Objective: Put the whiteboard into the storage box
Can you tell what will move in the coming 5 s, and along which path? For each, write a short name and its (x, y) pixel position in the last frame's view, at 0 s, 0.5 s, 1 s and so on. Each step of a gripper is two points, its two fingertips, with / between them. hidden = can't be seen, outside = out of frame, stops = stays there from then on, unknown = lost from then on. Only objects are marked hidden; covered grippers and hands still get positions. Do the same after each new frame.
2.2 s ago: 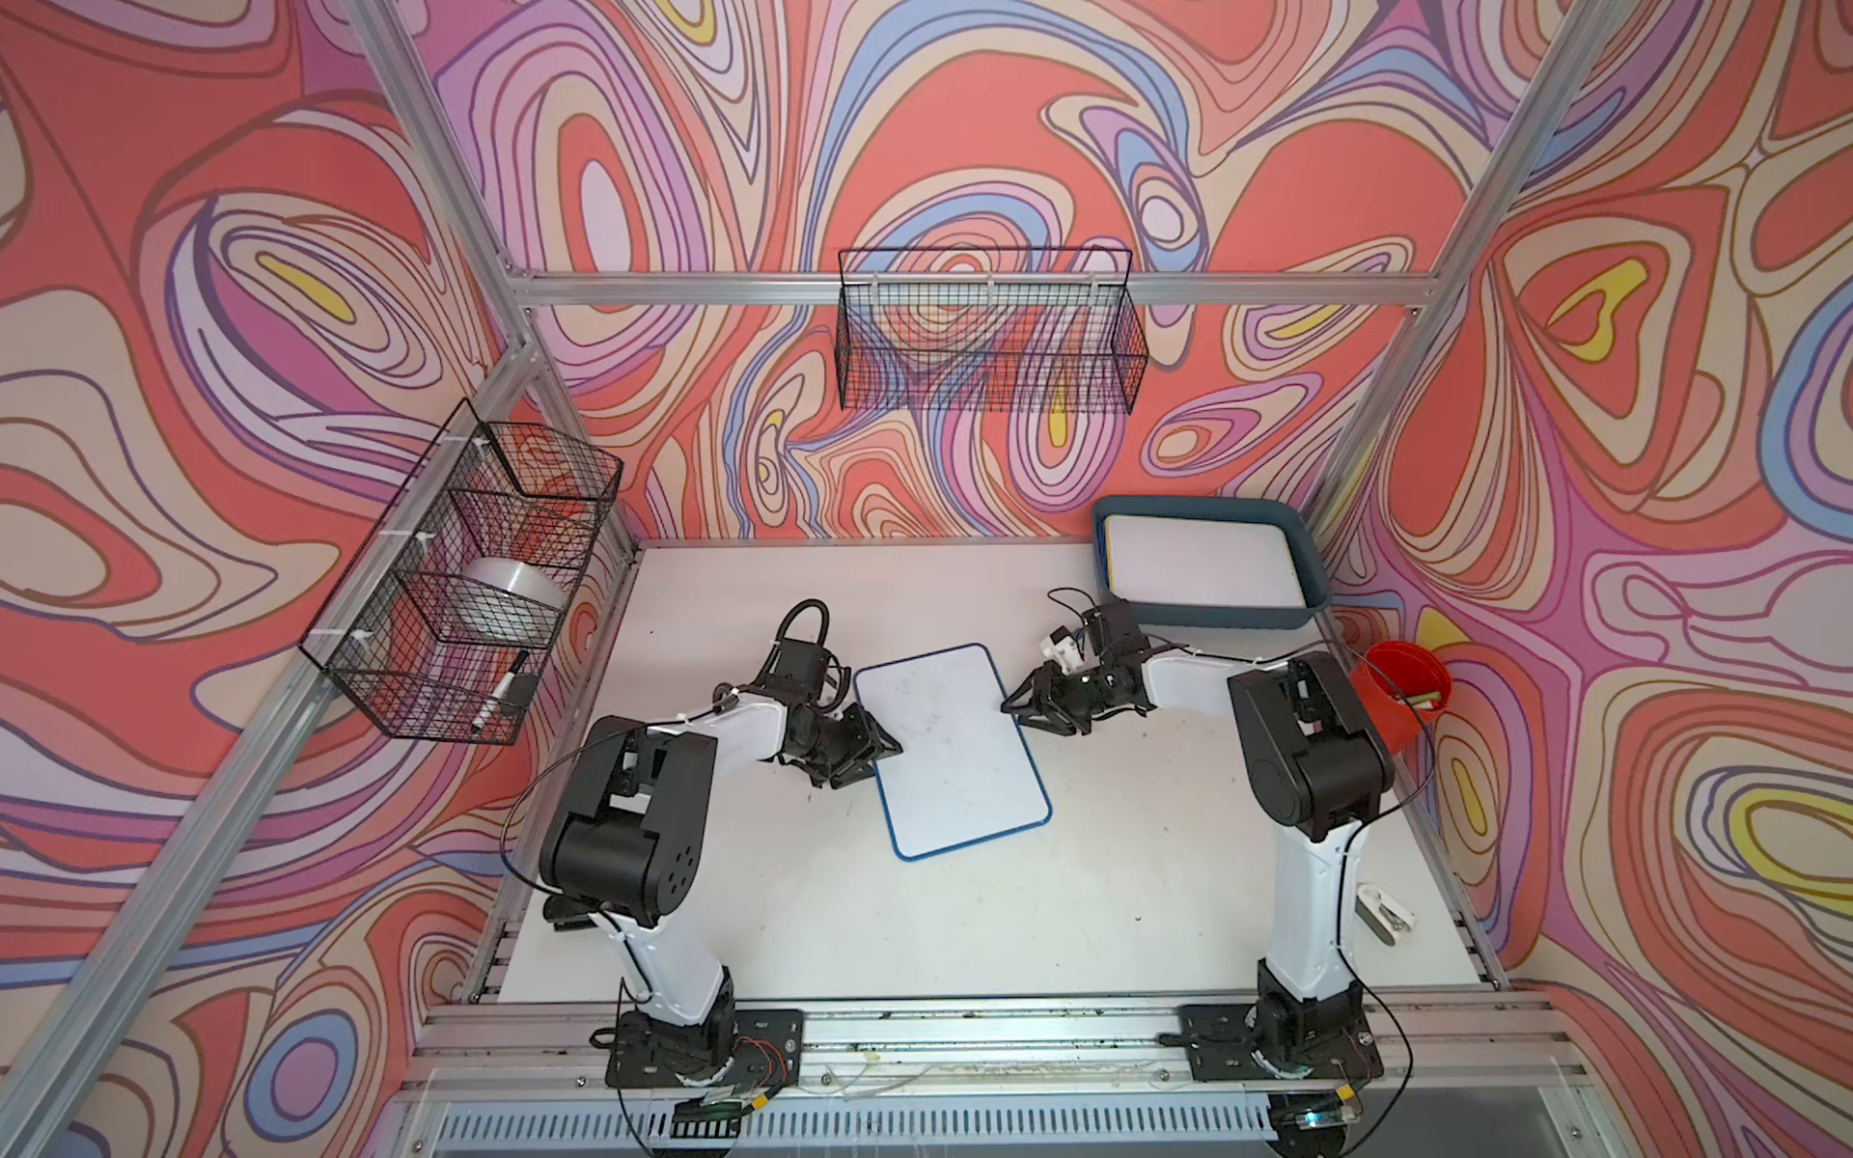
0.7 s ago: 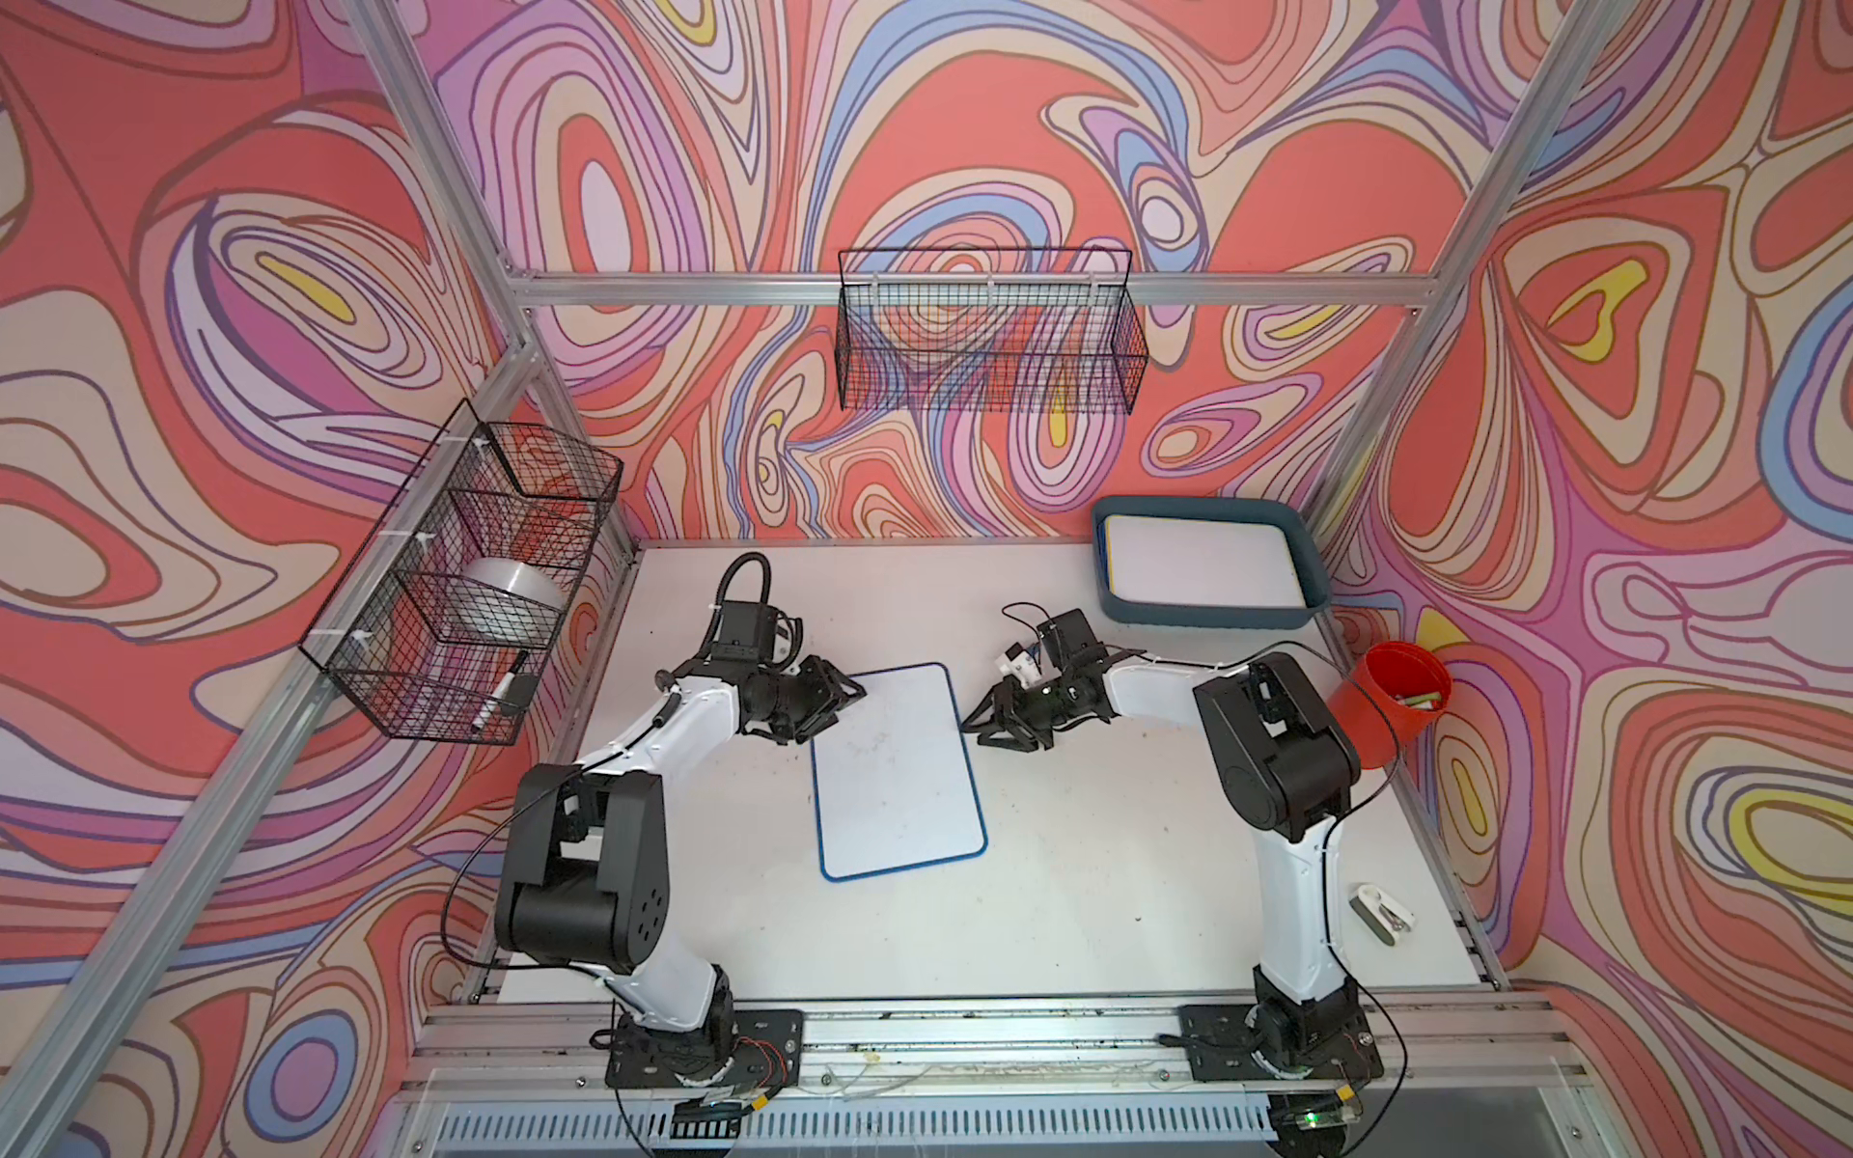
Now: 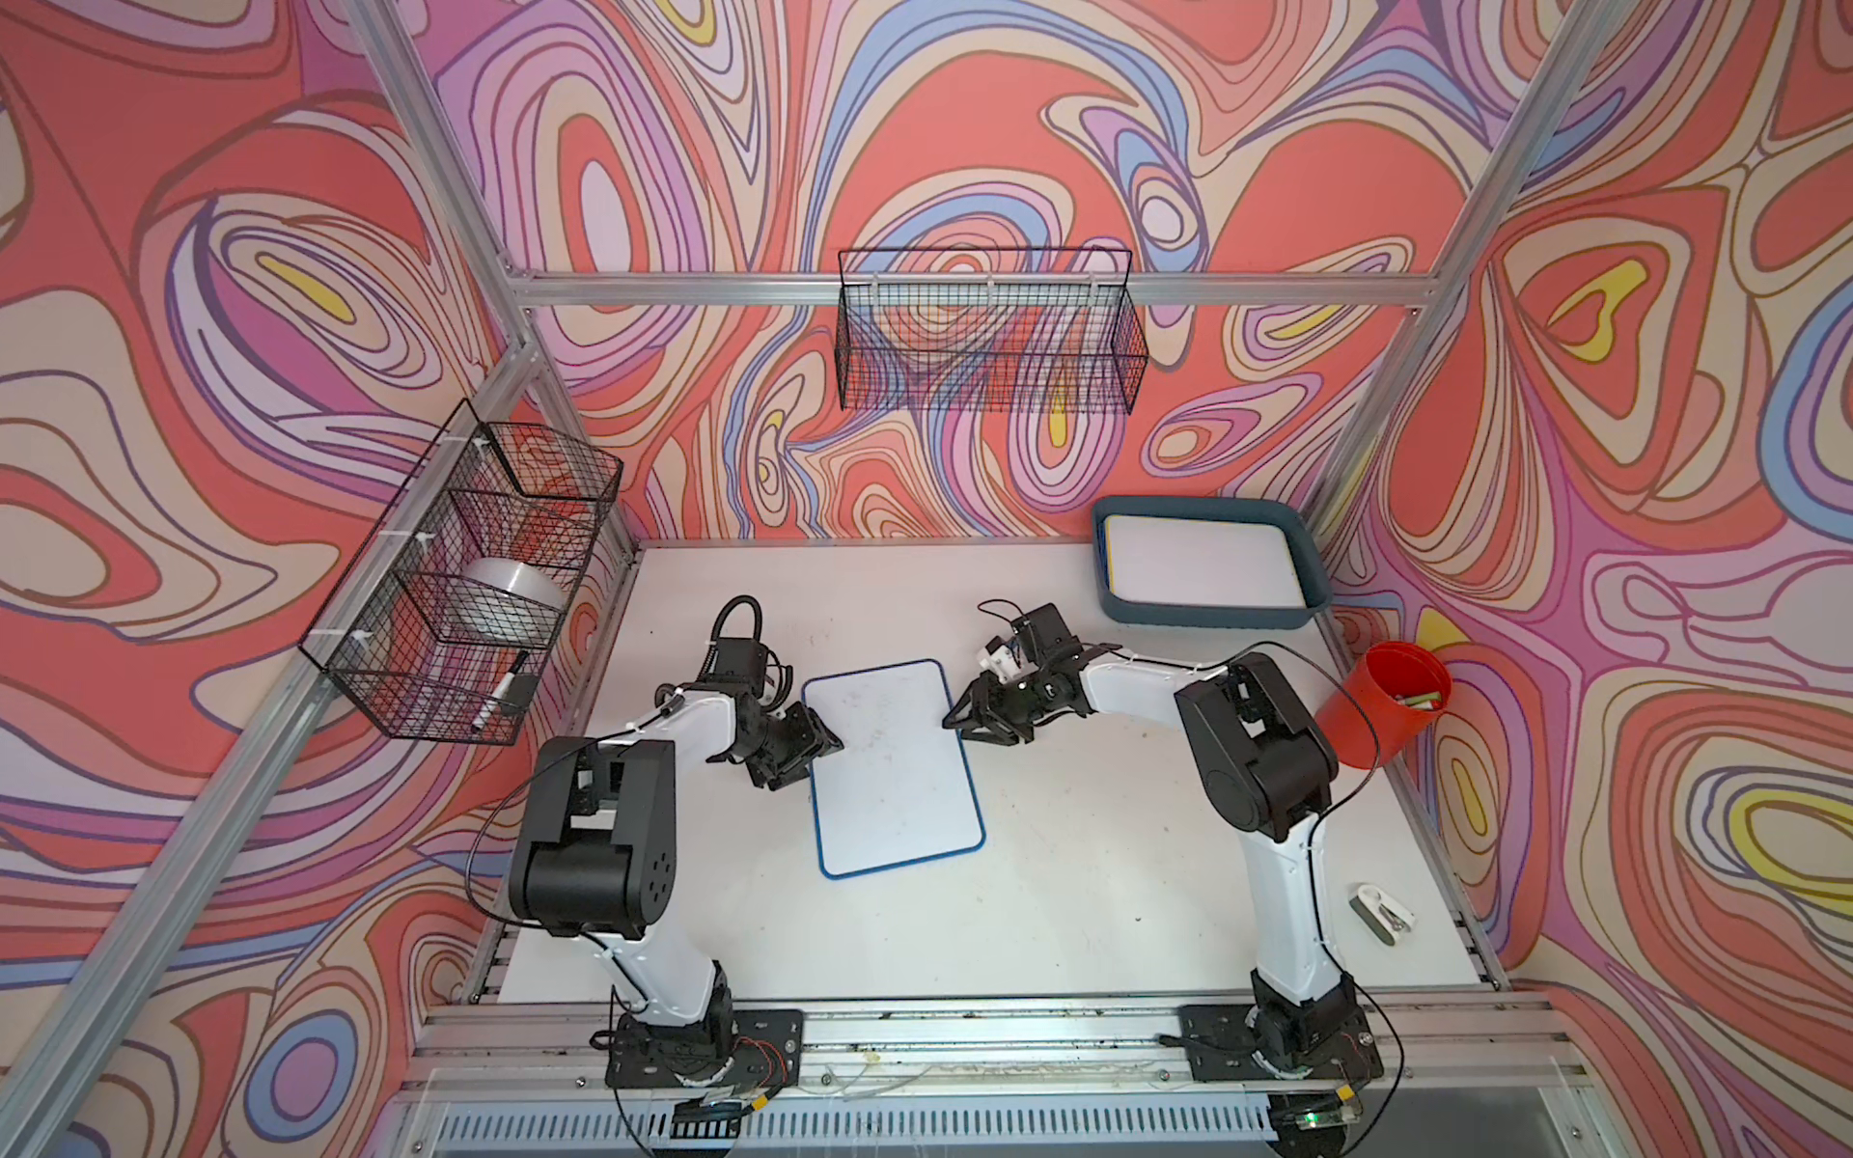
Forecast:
blue-framed whiteboard: (892, 767) (898, 750) (895, 742) (897, 725) (900, 703) (902, 690) (910, 684) (917, 687) (925, 689) stops
robot's left gripper: (811, 772)/(840, 750) (819, 753)/(843, 728) (817, 744)/(839, 717) (816, 735)/(838, 707) (834, 672)/(851, 646) (849, 648)/(863, 624) (872, 635)/(884, 612) (881, 634)/(891, 611) (909, 665)/(915, 640) (906, 701)/(915, 673) (897, 685)/(908, 663)
robot's right gripper: (944, 725)/(960, 736) (946, 707)/(962, 720) (944, 700)/(958, 713) (943, 698)/(957, 711) (944, 695)/(957, 709) (945, 698)/(957, 713) (949, 696)/(958, 712) stops

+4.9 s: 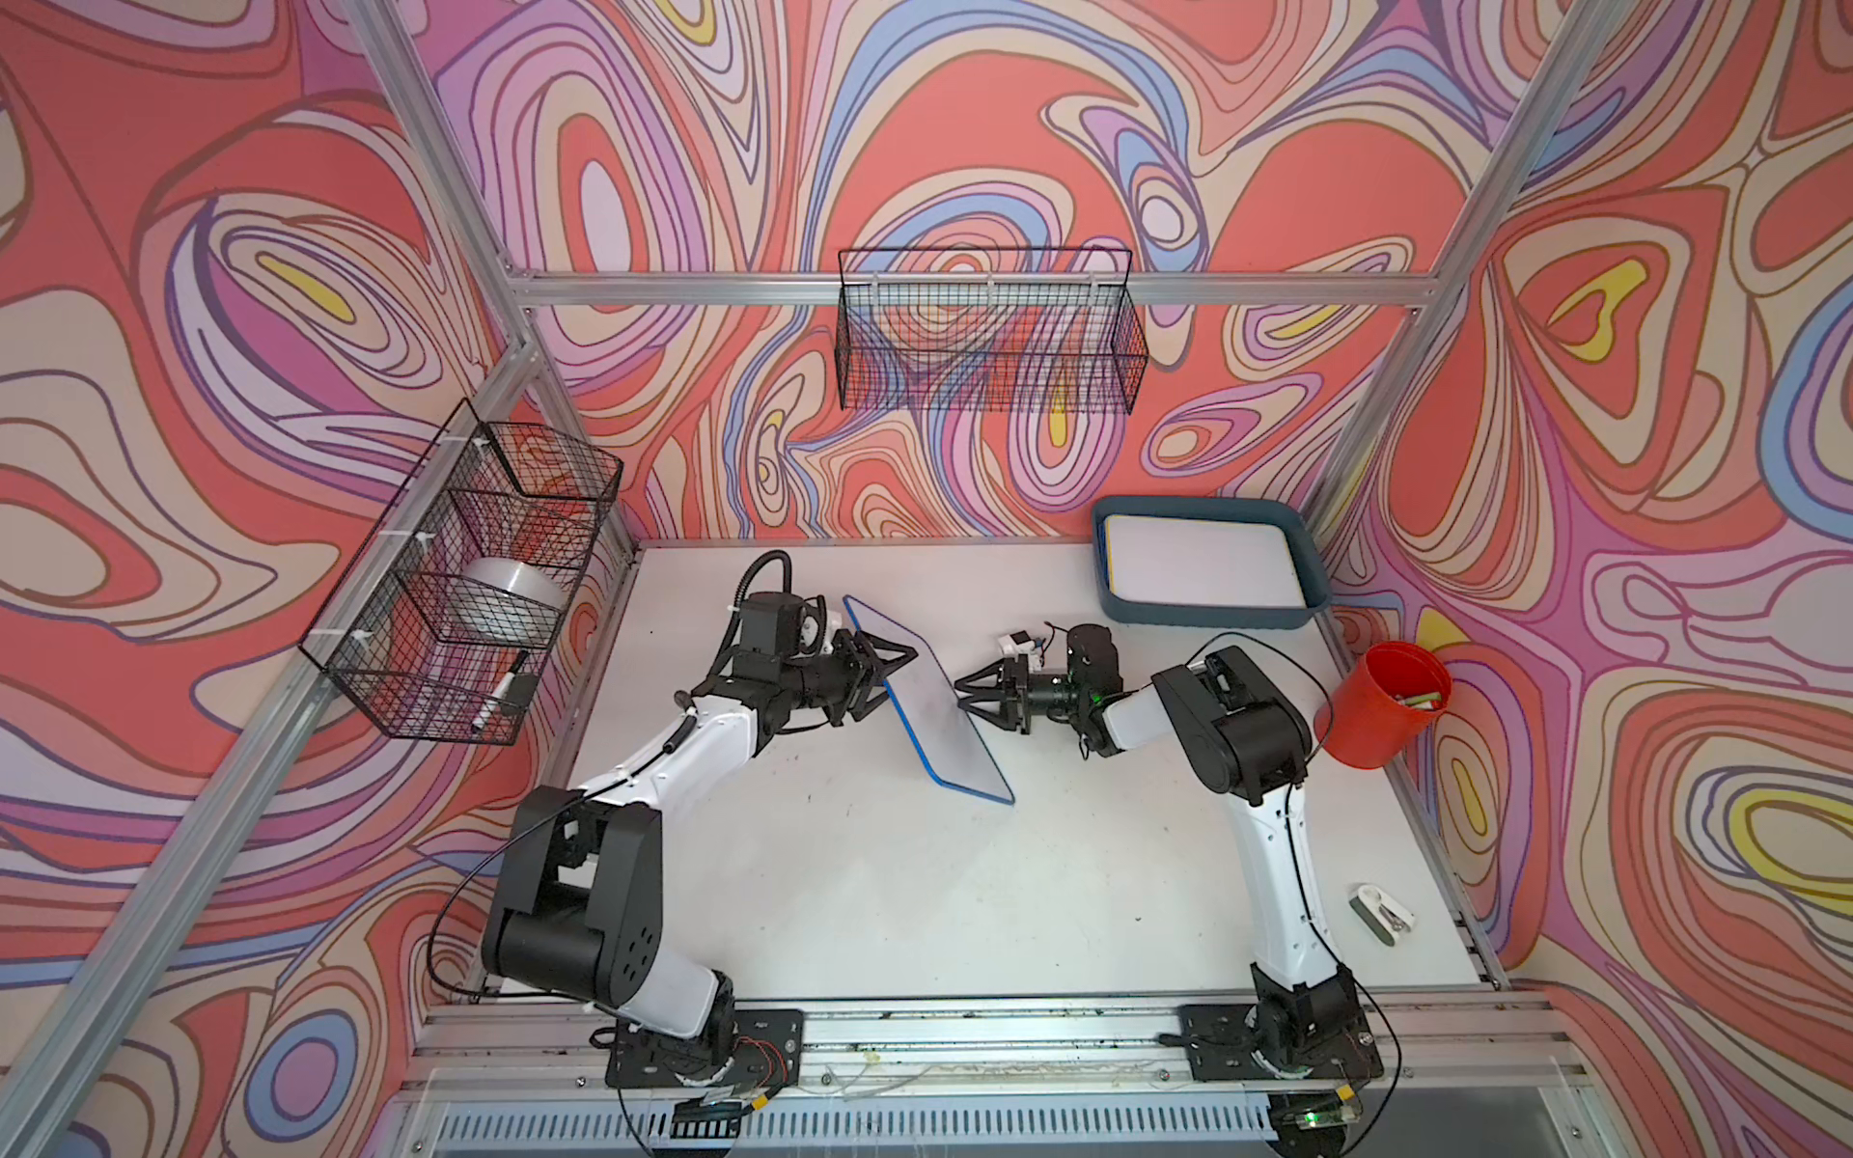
blue-framed whiteboard: (929, 701) (929, 701) (926, 681) (936, 667) (950, 668) (958, 669) (962, 673) (995, 648) (1053, 598) (1111, 548) (1175, 562)
robot's left gripper: (900, 684)/(913, 658) (893, 687)/(896, 682) (863, 682)/(863, 681) (877, 660)/(877, 660) (887, 664)/(887, 664) (891, 662)/(891, 662) (895, 667)/(896, 664) (851, 673)/(857, 655) (833, 687)/(841, 669) (832, 695)/(841, 676) (834, 705)/(842, 686)
robot's right gripper: (957, 686)/(960, 704) (962, 686)/(965, 704) (975, 688)/(985, 704) (1005, 672)/(1015, 689) (1028, 617)/(1031, 636) (1016, 632)/(1017, 644) (1018, 634)/(1018, 638) (1042, 624)/(1042, 626) (1120, 564)/(1119, 567) (1175, 537)/(1175, 540) (1234, 572)/(1234, 576)

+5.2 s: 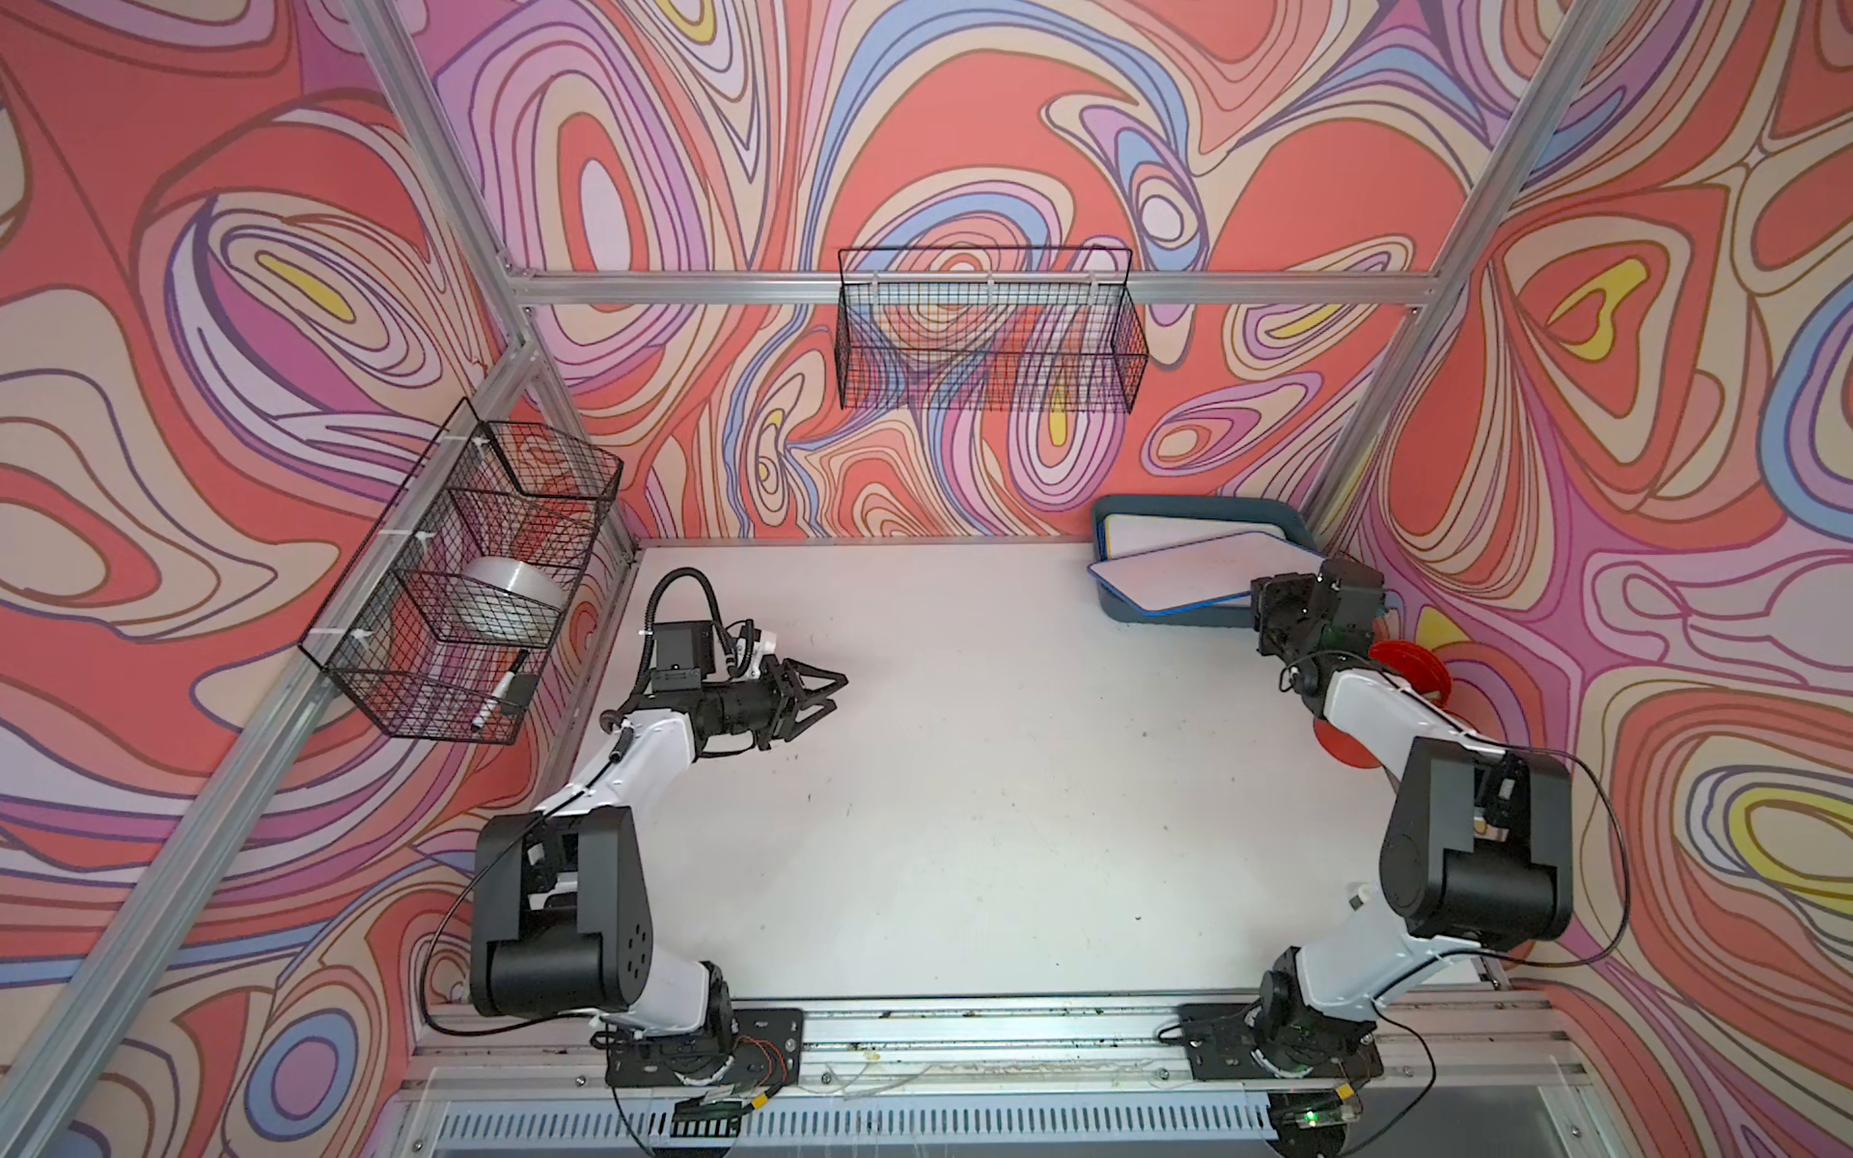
robot's left gripper: (834, 704)/(842, 685) (834, 701)/(842, 682) (834, 701)/(842, 683) (833, 701)/(842, 682) (830, 692)/(839, 674) (822, 698)/(834, 680) (791, 703)/(809, 688) (693, 707)/(750, 672) (655, 779)/(714, 733) (647, 743)/(714, 708) (667, 735)/(736, 711)
robot's right gripper: (1261, 582)/(1260, 586) (1273, 594)/(1272, 597) (1223, 568)/(1223, 583) (1201, 560)/(1207, 577) (1190, 573)/(1200, 589) (1213, 584)/(1226, 597) (1174, 587)/(1193, 592) (1174, 626)/(1236, 634) (1190, 670)/(1258, 681) (1184, 683)/(1250, 693) (1183, 664)/(1248, 673)

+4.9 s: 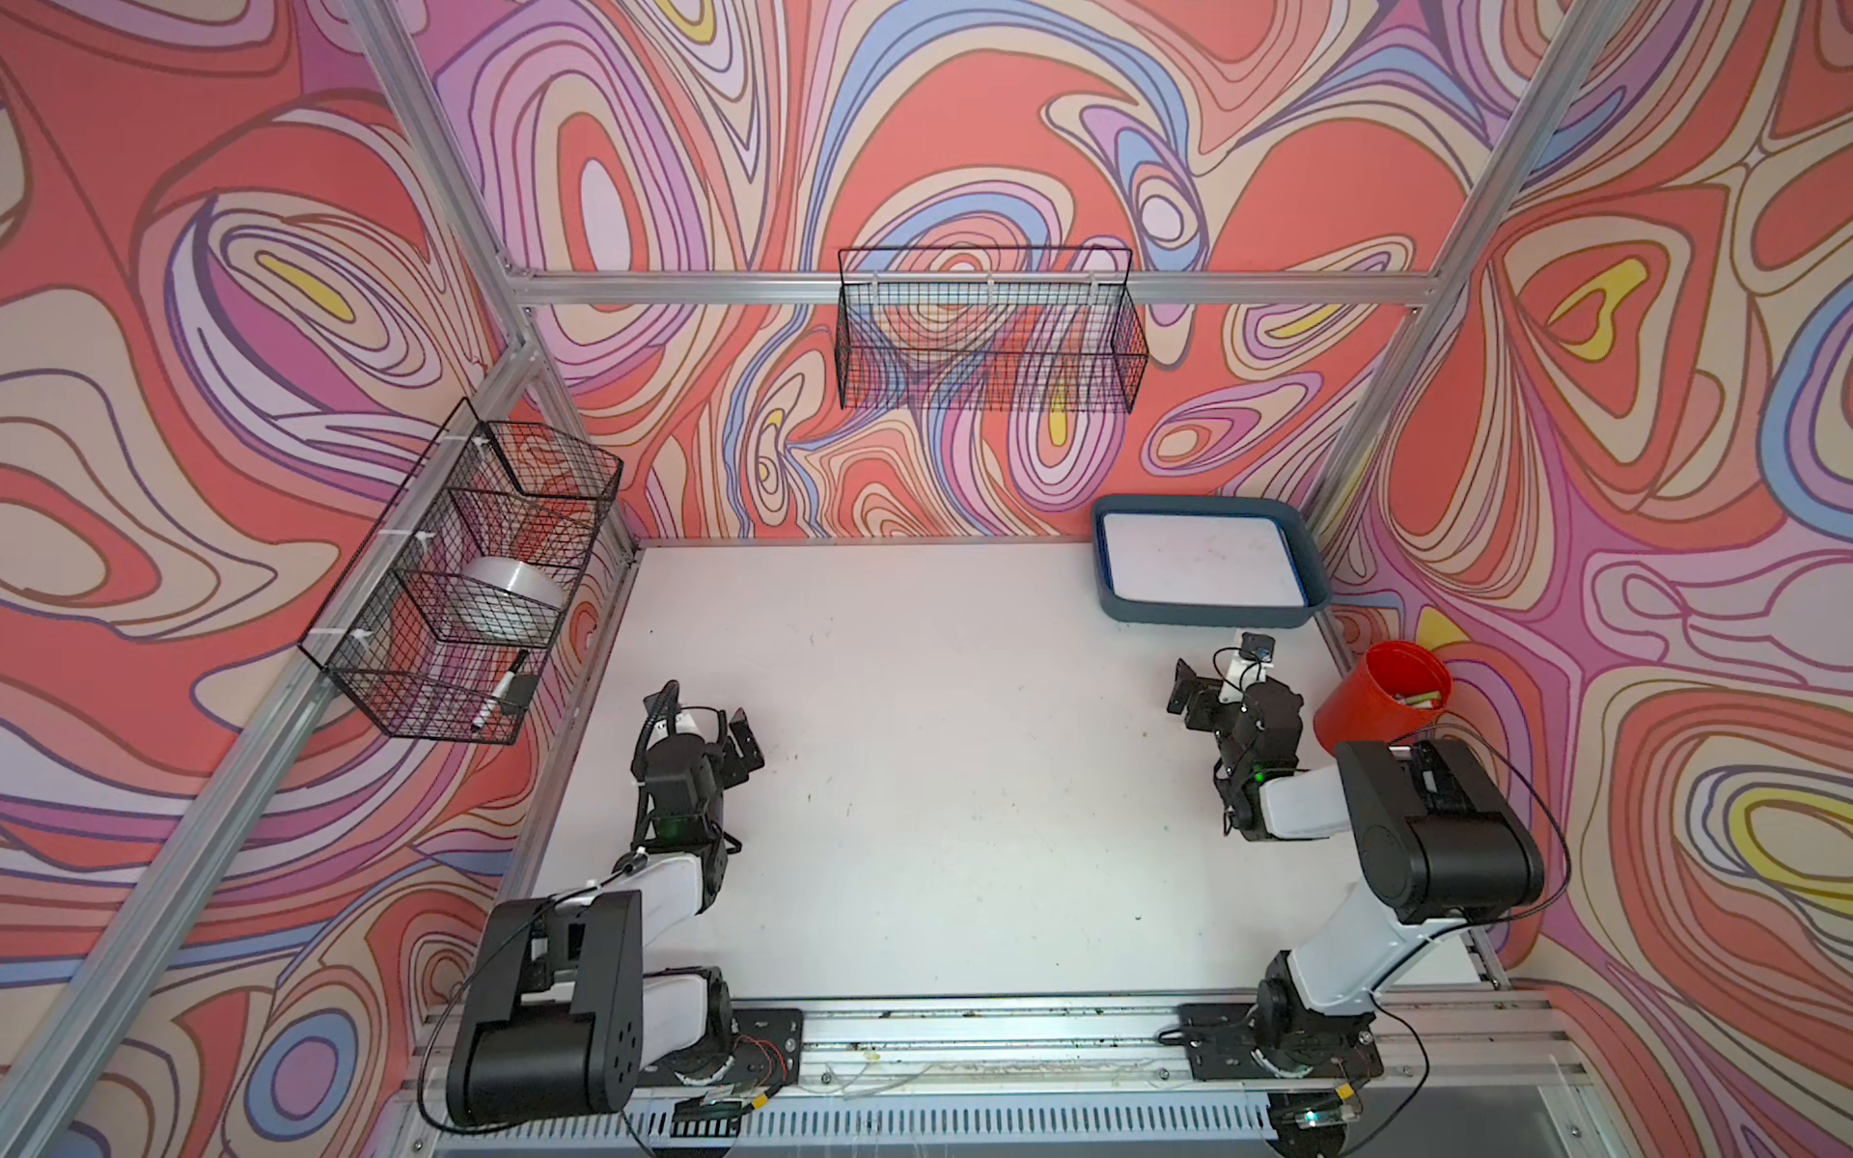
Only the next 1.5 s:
robot's left gripper: (666, 741)/(735, 716) (695, 718)/(763, 708) (721, 695)/(786, 697) (724, 698)/(789, 699)

